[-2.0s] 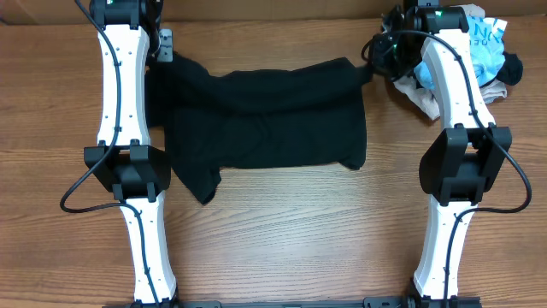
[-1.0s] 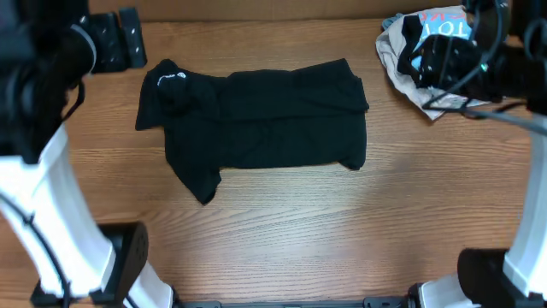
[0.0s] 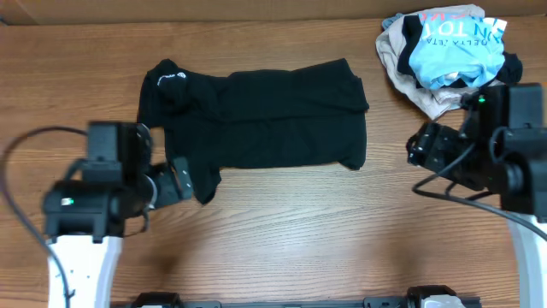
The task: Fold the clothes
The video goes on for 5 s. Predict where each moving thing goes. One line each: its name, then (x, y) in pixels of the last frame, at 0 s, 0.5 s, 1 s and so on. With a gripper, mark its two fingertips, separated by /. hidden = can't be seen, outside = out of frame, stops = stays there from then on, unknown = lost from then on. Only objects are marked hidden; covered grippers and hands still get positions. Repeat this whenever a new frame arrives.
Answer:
black t-shirt: (256, 120) (256, 120) (256, 120) (256, 120) (255, 120) (254, 119) (254, 119) (254, 120) (265, 142) stops
robot's left gripper: (145, 194)/(191, 179) (179, 220)/(220, 210) (184, 204)/(219, 195) (192, 197)/(213, 193) (192, 195)/(192, 195) (182, 180)/(182, 180) (181, 180)/(181, 180) (181, 180)/(181, 180) (167, 194)/(167, 194) (170, 174)/(170, 174) (154, 147)/(192, 142)
robot's right gripper: (407, 145)/(443, 160) (393, 148)/(428, 163) (389, 137)/(423, 152) (388, 134)/(421, 149) (384, 145)/(415, 159) (361, 147)/(381, 155) (348, 159)/(367, 167) (354, 167)/(355, 167) (385, 192)/(386, 192) (378, 137)/(381, 138) (355, 116)/(375, 122)

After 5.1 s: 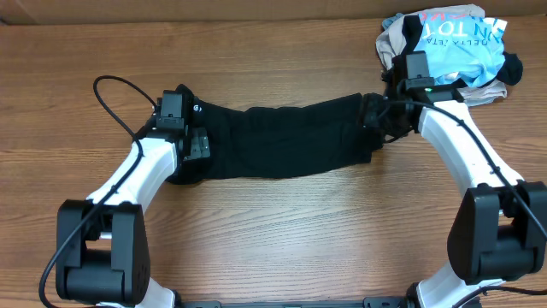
black t-shirt: (261, 141) (261, 141) (261, 141) (261, 140) (274, 141) (264, 141) (255, 140) stops
robot's left gripper: (153, 150)/(192, 144) (112, 136)/(155, 123) (102, 106)/(148, 95) (104, 108)/(150, 96) (104, 108)/(150, 96) (105, 109)/(150, 97) (105, 109)/(150, 97) (126, 114)/(167, 103) (172, 120)/(203, 119) (187, 125)/(208, 126) (189, 135)/(203, 137)
robot's right gripper: (359, 117)/(380, 124) (368, 122)/(392, 131) (351, 132)/(377, 141) (349, 137)/(351, 138) (396, 141)/(398, 142) (331, 139)/(335, 139) (265, 141)/(296, 136) (285, 124)/(318, 123) (288, 126)/(322, 125) (291, 126)/(325, 125) (293, 128)/(326, 128)

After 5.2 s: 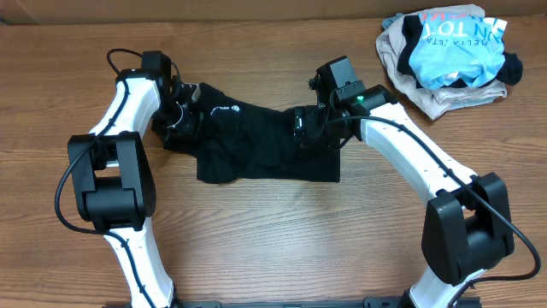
black t-shirt: (255, 140) (255, 140) (255, 140) (255, 140) (255, 140) (249, 139) (253, 135) (275, 135) (300, 135) (289, 142) (289, 142)
robot's left gripper: (182, 134)/(202, 136) (164, 123)/(196, 124) (165, 111)/(198, 114) (183, 124)/(197, 125) (185, 127)/(185, 127) (175, 95)/(175, 95) (220, 93)/(220, 93) (306, 100)/(306, 100) (344, 105)/(356, 110) (315, 69)/(352, 79) (210, 50)/(246, 44)
robot's right gripper: (293, 128)/(326, 128) (293, 128)/(327, 127) (295, 132)/(328, 131) (295, 133)/(329, 132) (306, 126)/(309, 126) (307, 145)/(307, 145) (313, 141)/(313, 141) (376, 103)/(376, 103) (390, 107)/(390, 107) (390, 104)/(391, 104) (312, 130)/(336, 128)

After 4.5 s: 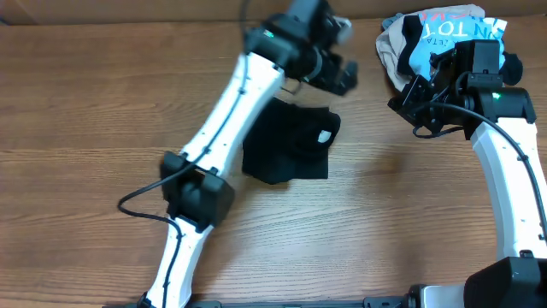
black t-shirt: (289, 142) (289, 142) (289, 143) (292, 146) (295, 147) (294, 140) (291, 124) (288, 107) (346, 56) (418, 15) (451, 18)
robot's left gripper: (315, 69)/(352, 79) (210, 50)/(246, 44) (202, 55)/(239, 52) (198, 57)/(236, 55) (197, 57)/(235, 56) (193, 61)/(232, 61) (189, 64)/(229, 63) (188, 64)/(228, 64) stops
robot's right gripper: (390, 104)/(391, 104) (312, 130)/(336, 128) (291, 155)/(307, 149) (333, 165)/(336, 165) (327, 131)/(362, 138) (316, 133)/(347, 144) (286, 136)/(300, 143) (269, 111)/(269, 111) (365, 19)/(365, 19) outside (477, 12)/(475, 20)

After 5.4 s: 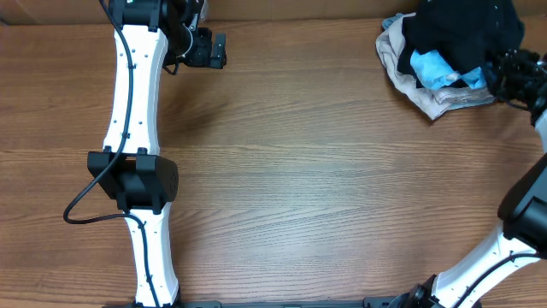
robot's left gripper: (185, 59)/(225, 60) (190, 69)/(228, 69) (191, 67)/(228, 67) (171, 29)/(217, 32) (155, 21)/(204, 24) (120, 8)/(179, 13) stops
robot's right gripper: (488, 52)/(485, 67) (506, 27)/(517, 58) outside (447, 36)/(486, 48) (459, 26)/(502, 39) outside outside outside (500, 88)/outside (431, 145)/(480, 149) (410, 166)/(454, 170)

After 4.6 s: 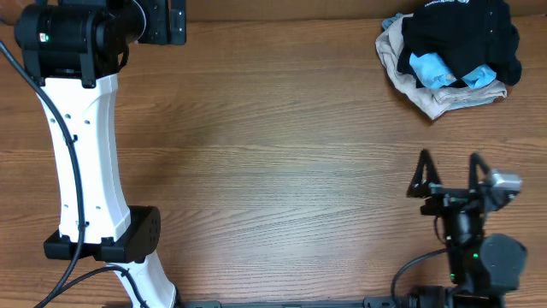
robot's left gripper: (120, 9)/(179, 13) (120, 9)/(179, 13) (120, 9)/(179, 13) (120, 9)/(179, 13) (120, 9)/(179, 13) (120, 9)/(179, 13) (198, 20)/(252, 36) (234, 74)/(282, 98) (157, 120)/(209, 124) (138, 160)/(186, 163) (135, 172)/(184, 175)
robot's right gripper: (421, 152)/(468, 156) (409, 168)/(452, 171) (402, 171)/(443, 174) stops

